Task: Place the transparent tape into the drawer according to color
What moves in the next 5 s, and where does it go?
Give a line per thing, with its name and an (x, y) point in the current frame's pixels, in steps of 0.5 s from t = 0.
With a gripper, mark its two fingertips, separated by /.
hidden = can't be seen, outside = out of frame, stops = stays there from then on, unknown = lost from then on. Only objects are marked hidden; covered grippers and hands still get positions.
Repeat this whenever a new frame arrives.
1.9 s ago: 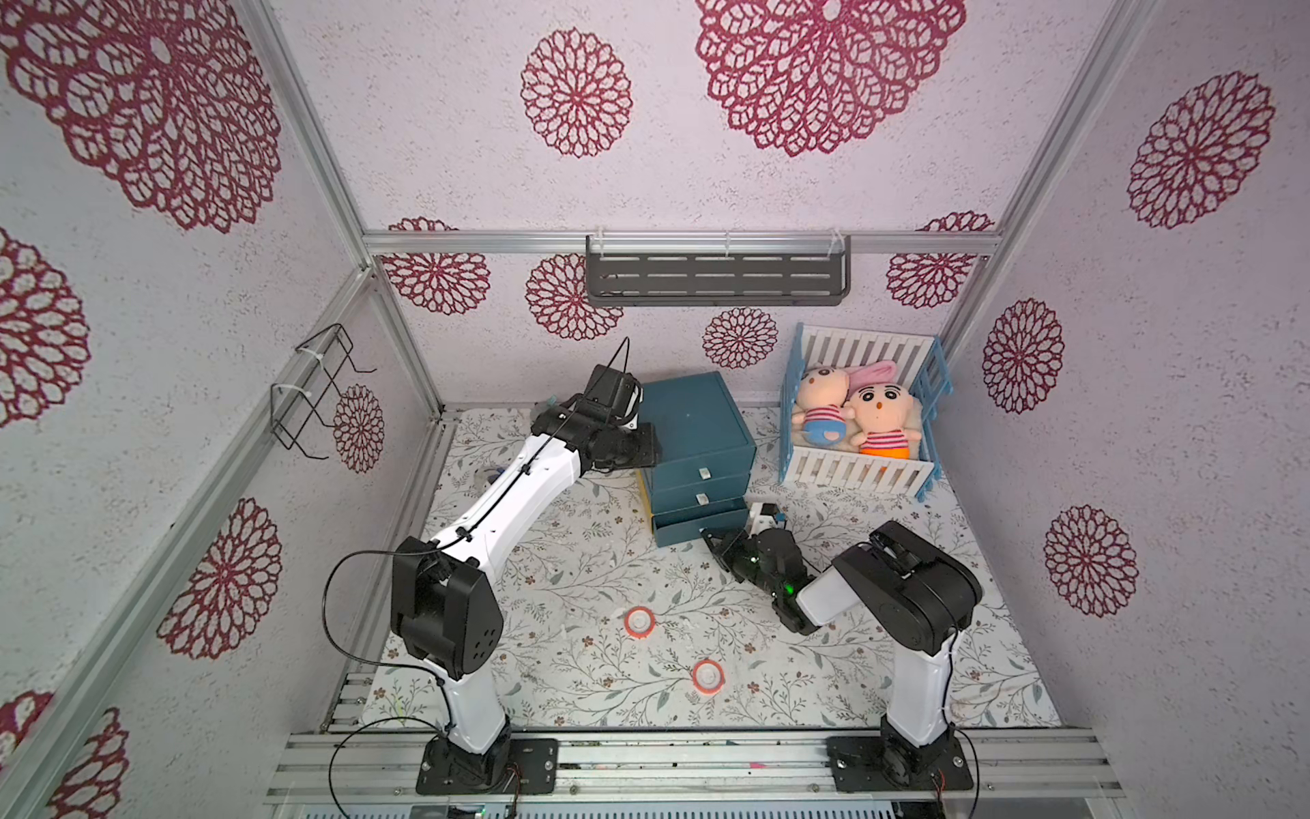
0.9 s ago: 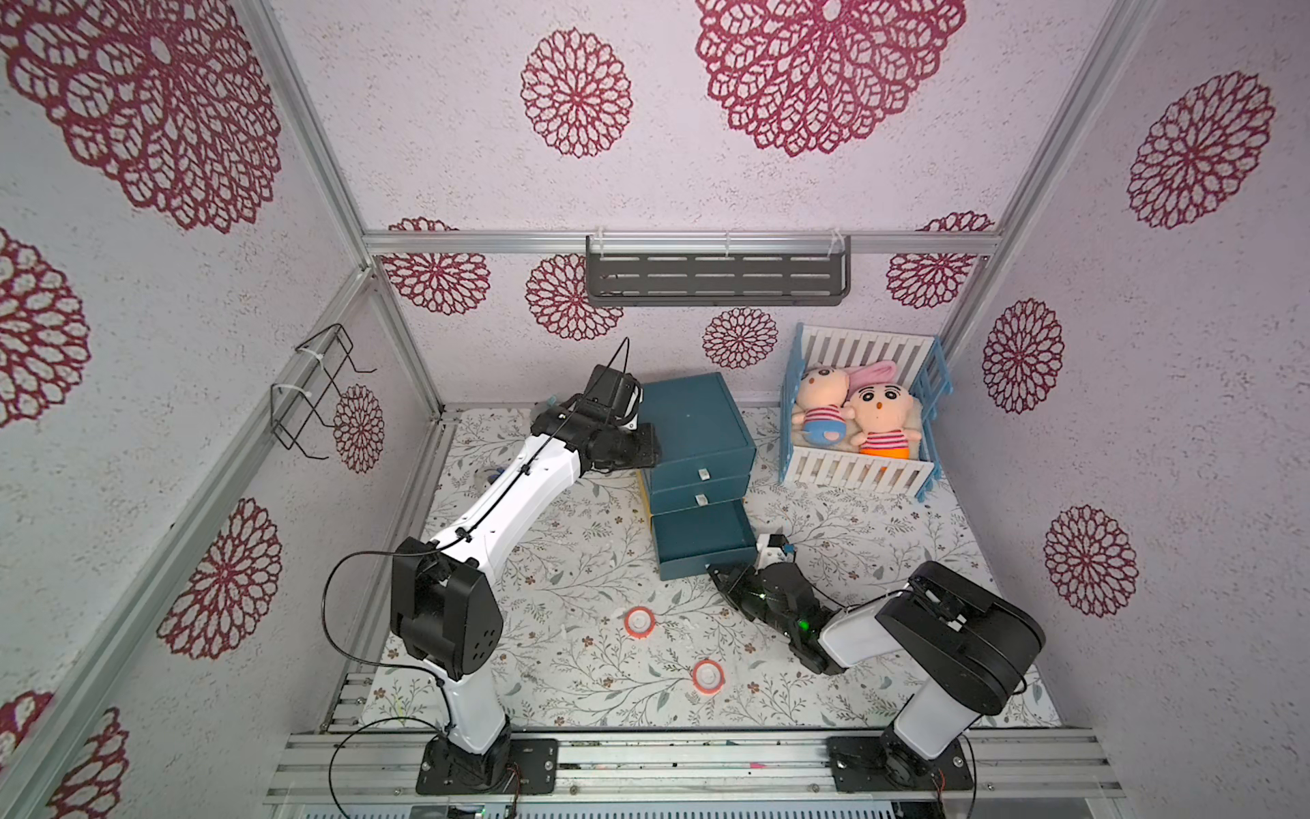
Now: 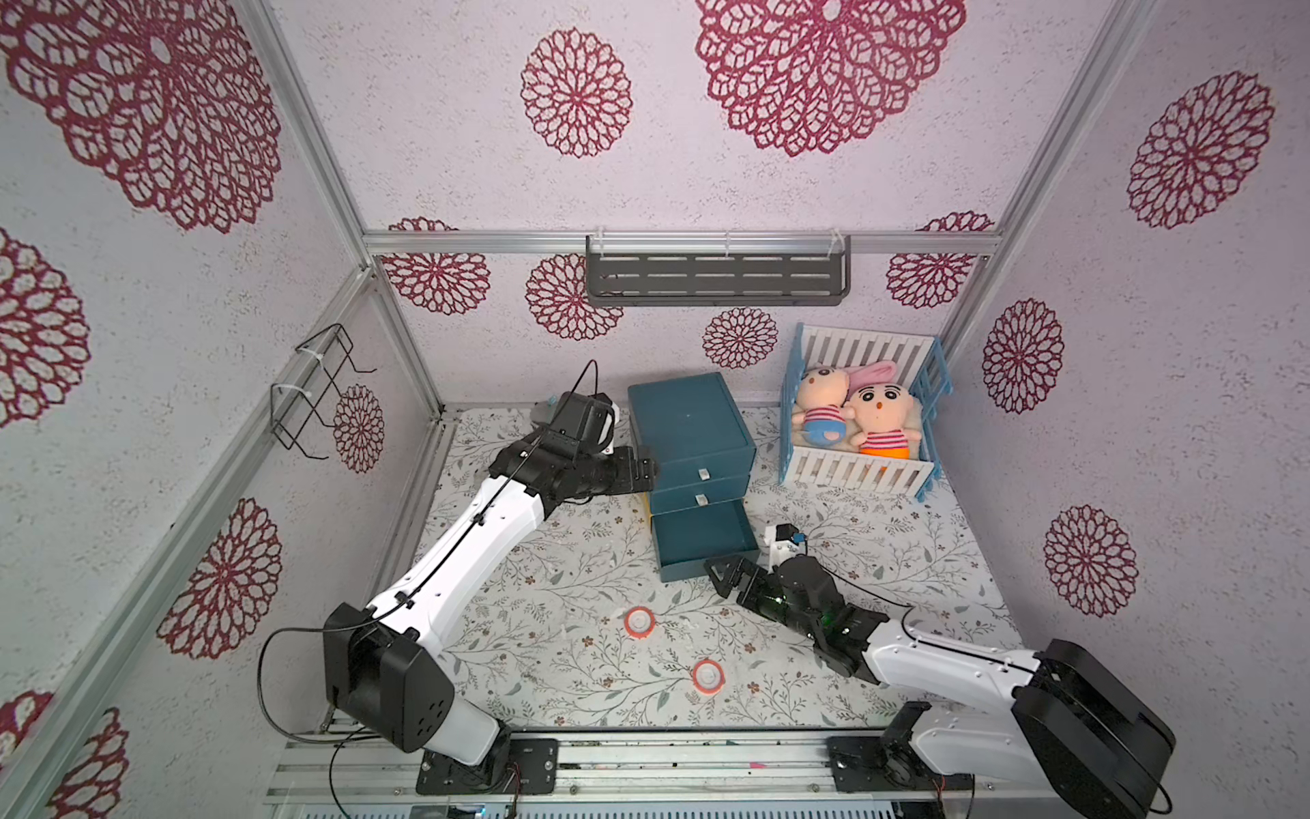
red tape ring: (639, 620) (639, 620) (639, 620) (639, 620) (639, 620) (639, 620) (634, 620) (634, 620) (641, 604) (657, 573) (673, 550)
robot's left gripper: (609, 477)/(659, 471) (599, 561)/(651, 556) (596, 608)/(647, 608) (604, 613)/(642, 615) (610, 616)/(642, 618) (614, 621)/(637, 623) (617, 621)/(628, 623) (620, 621)/(629, 622) (624, 608)/(633, 609) (638, 570)/(648, 571) (658, 548)/(667, 548)
robot's right gripper: (705, 565)/(737, 582) (713, 583)/(753, 588) (723, 601)/(767, 604) (726, 601)/(769, 605) (730, 602)/(772, 606) (731, 601)/(774, 606) (733, 601)/(776, 607) (734, 601)/(777, 606) stops

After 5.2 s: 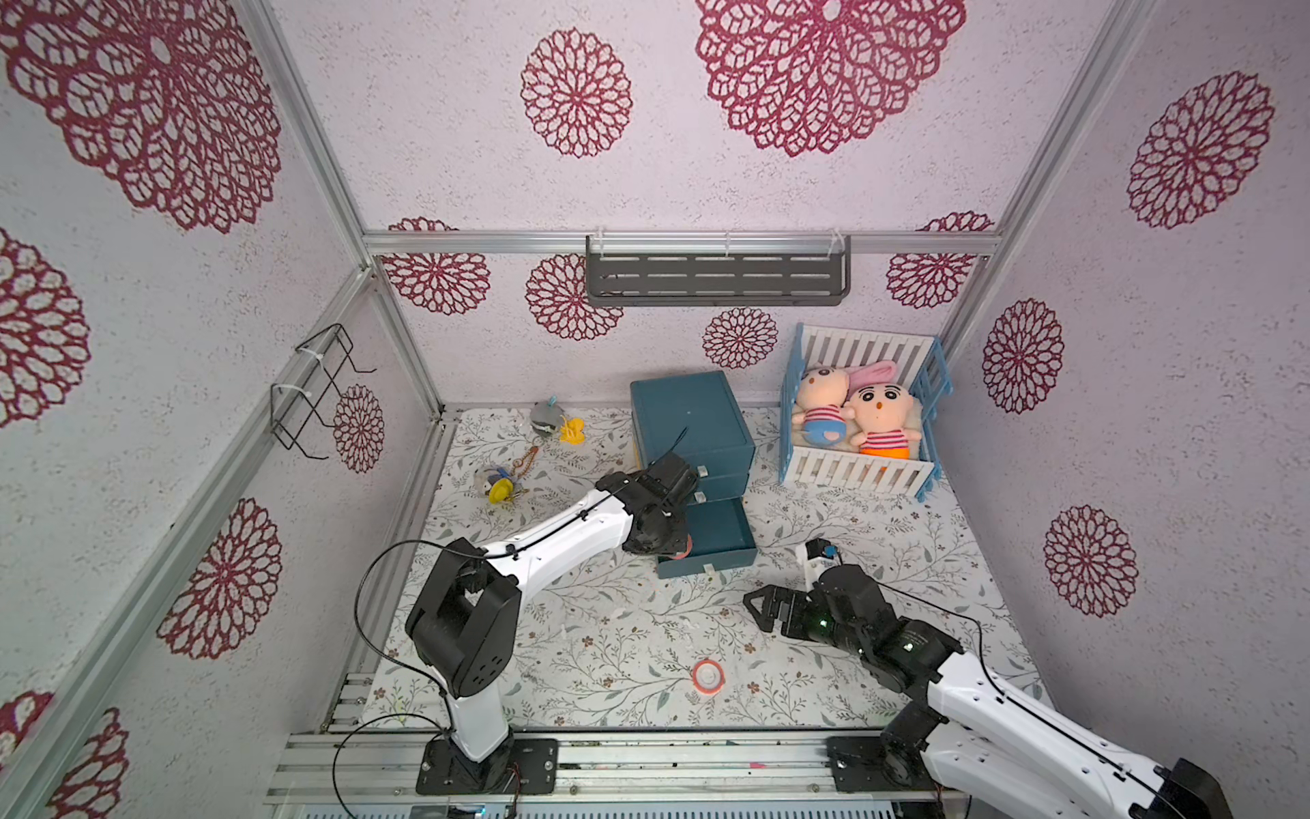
robot's left gripper: (661, 544)/(670, 544) (657, 544)/(666, 544) (648, 541)/(673, 539) (636, 537)/(681, 532) (613, 555)/(664, 549) (600, 560)/(649, 551) (595, 563)/(643, 554) (590, 569)/(638, 559) stops
robot's right gripper: (745, 599)/(786, 608) (747, 602)/(789, 611) (748, 601)/(789, 611) (743, 610)/(785, 618) (712, 631)/(759, 628) (701, 665)/(742, 653) (706, 676)/(729, 667) stops

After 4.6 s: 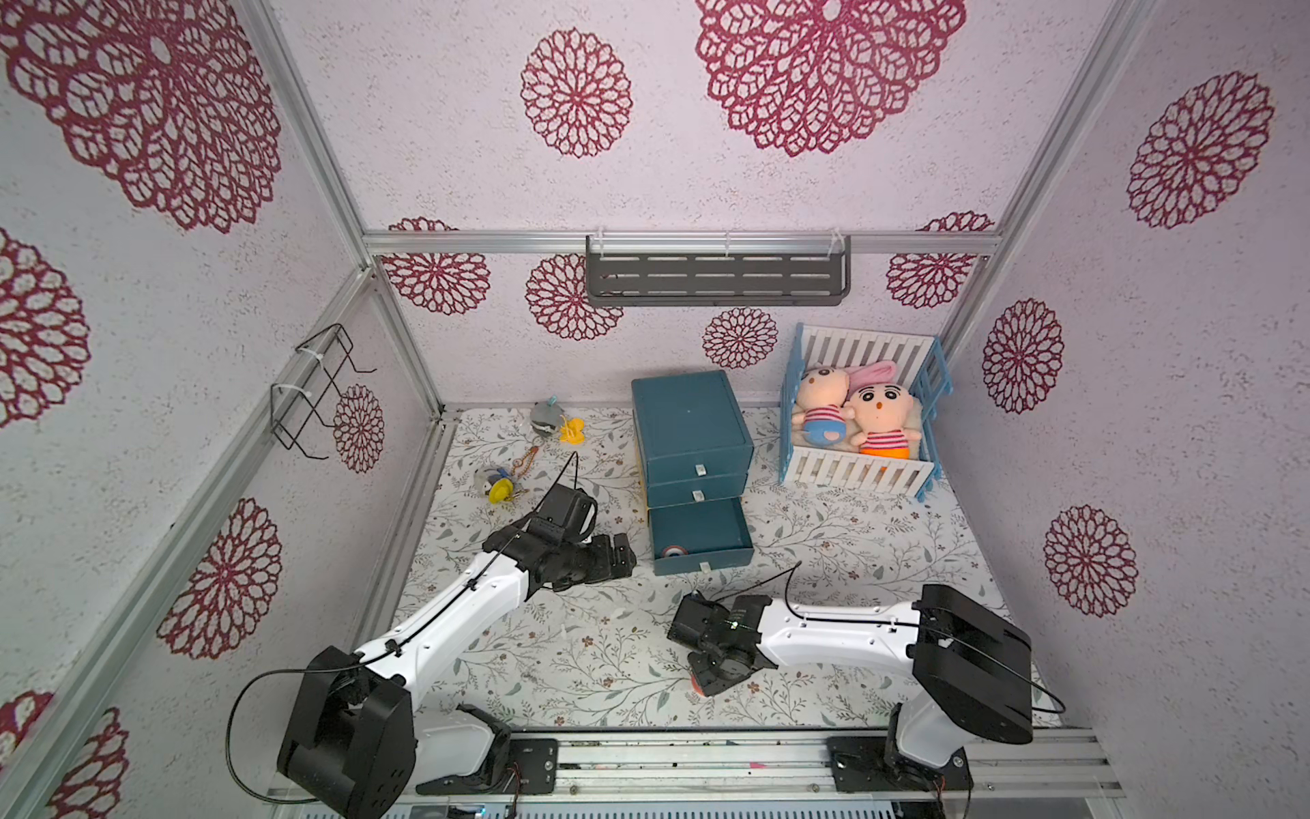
red tape ring: (704, 678) (707, 657) (716, 625) (725, 574) (722, 539) (720, 534) (722, 550) stops
robot's left gripper: (587, 572)/(634, 561) (585, 571)/(632, 560) (585, 571)/(632, 559) (584, 571)/(631, 559) (582, 569)/(629, 558) (578, 563)/(626, 551) (583, 506)/(630, 493) (599, 451)/(646, 438) (613, 447)/(652, 437) (623, 448)/(652, 440) (632, 446)/(654, 440)
robot's right gripper: (712, 677)/(721, 673) (712, 664)/(721, 660) (723, 620)/(732, 618) (737, 570)/(747, 570) (731, 535)/(740, 535) (725, 530)/(743, 531) (716, 525)/(754, 528) (713, 547)/(759, 549) (707, 550)/(751, 552) (698, 556)/(740, 558) (696, 563)/(736, 564)

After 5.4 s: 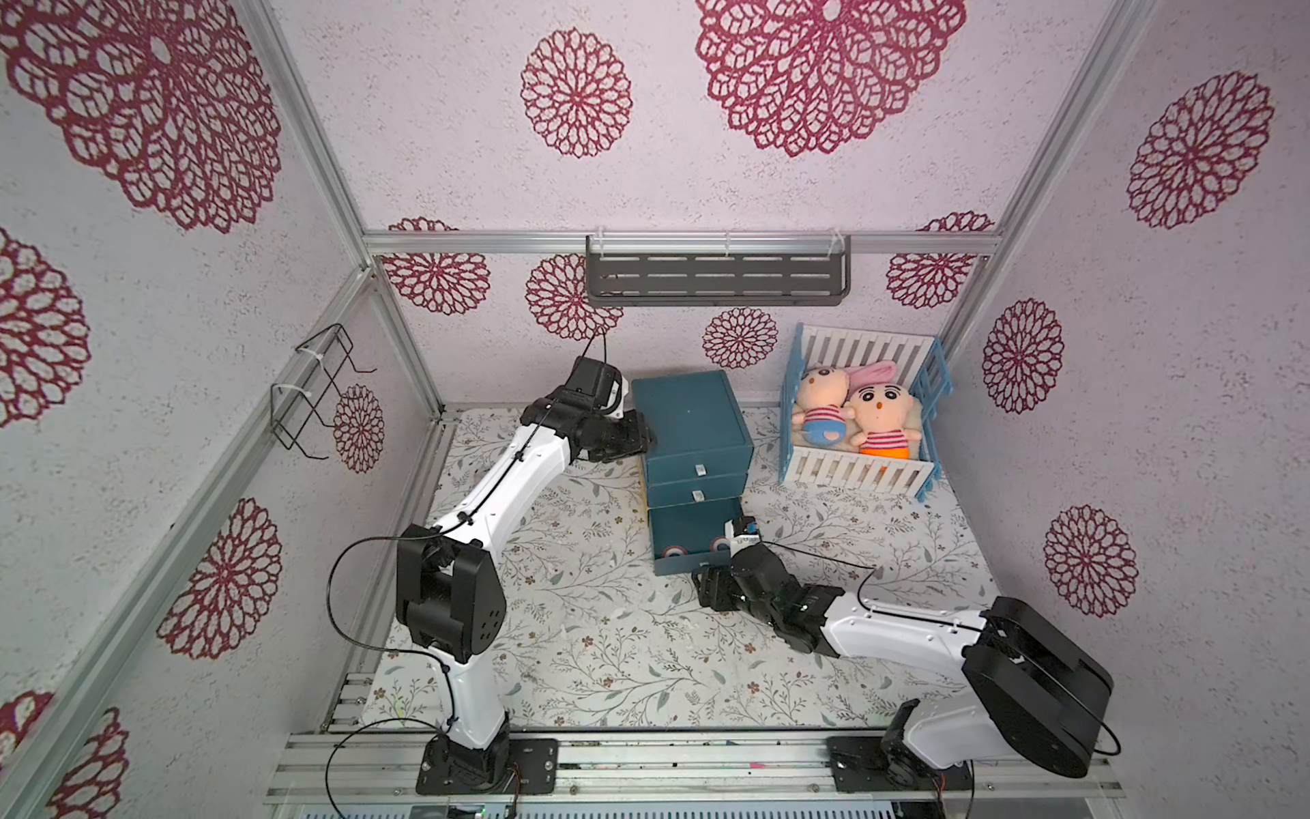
teal drawer: (700, 536) (700, 535) (698, 528) (696, 517) (694, 506) (692, 498) stops
robot's left gripper: (633, 446)/(654, 440) (635, 446)/(655, 441) (637, 446)/(656, 441) (638, 446)/(656, 441) (639, 447)/(657, 442) (639, 446)/(657, 442) (639, 446)/(657, 442) (628, 450)/(664, 441) (576, 458)/(627, 449) (510, 501)/(566, 495) (454, 501)/(509, 489)
robot's right gripper: (692, 575)/(726, 574) (689, 570)/(720, 568) (684, 556)/(714, 553) (682, 537)/(711, 534) (675, 523)/(705, 519) (672, 514)/(700, 510) (671, 511)/(700, 507) (675, 517)/(721, 513) (711, 520)/(761, 515) (780, 497)/(834, 501) (831, 503)/(888, 513)

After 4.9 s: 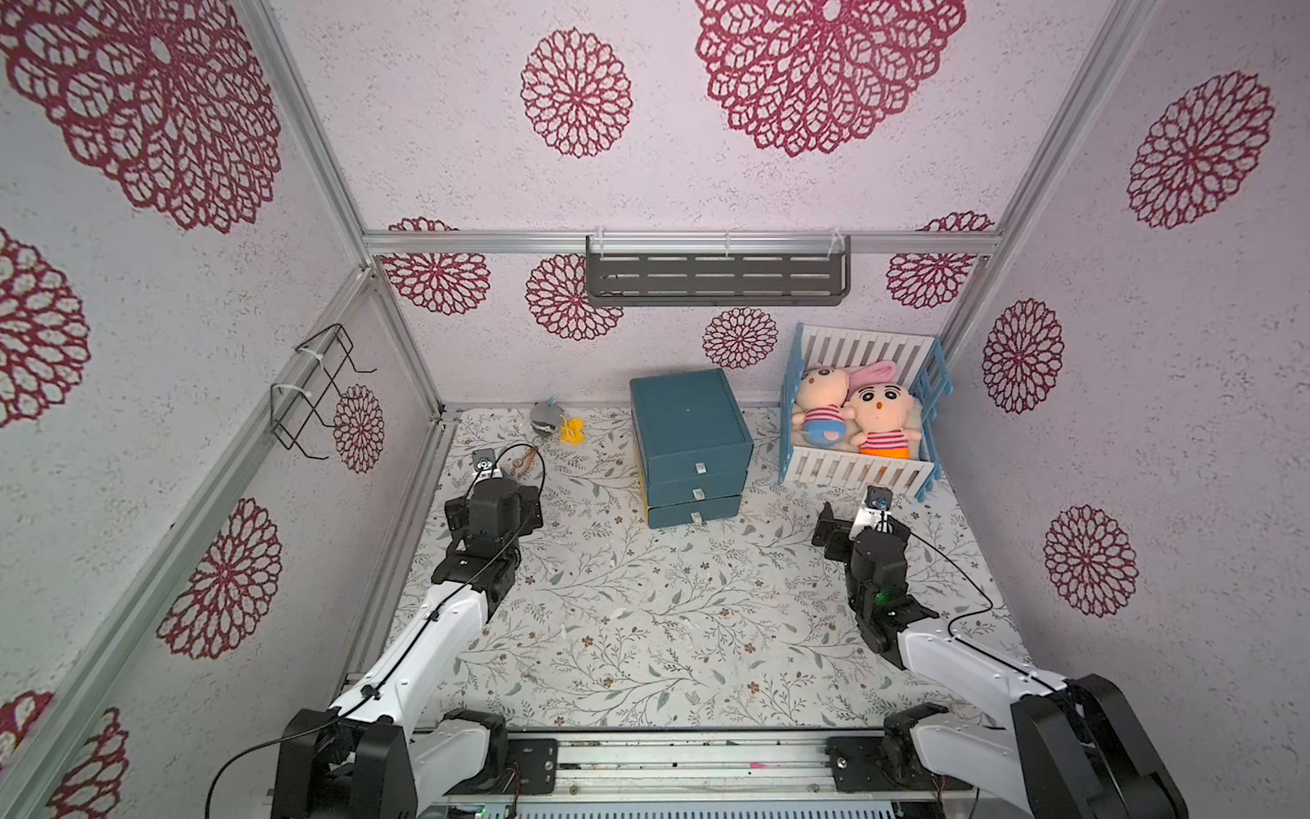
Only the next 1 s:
robot's left gripper: (463, 501)/(519, 490) (452, 527)/(504, 516) (454, 513)/(504, 501)

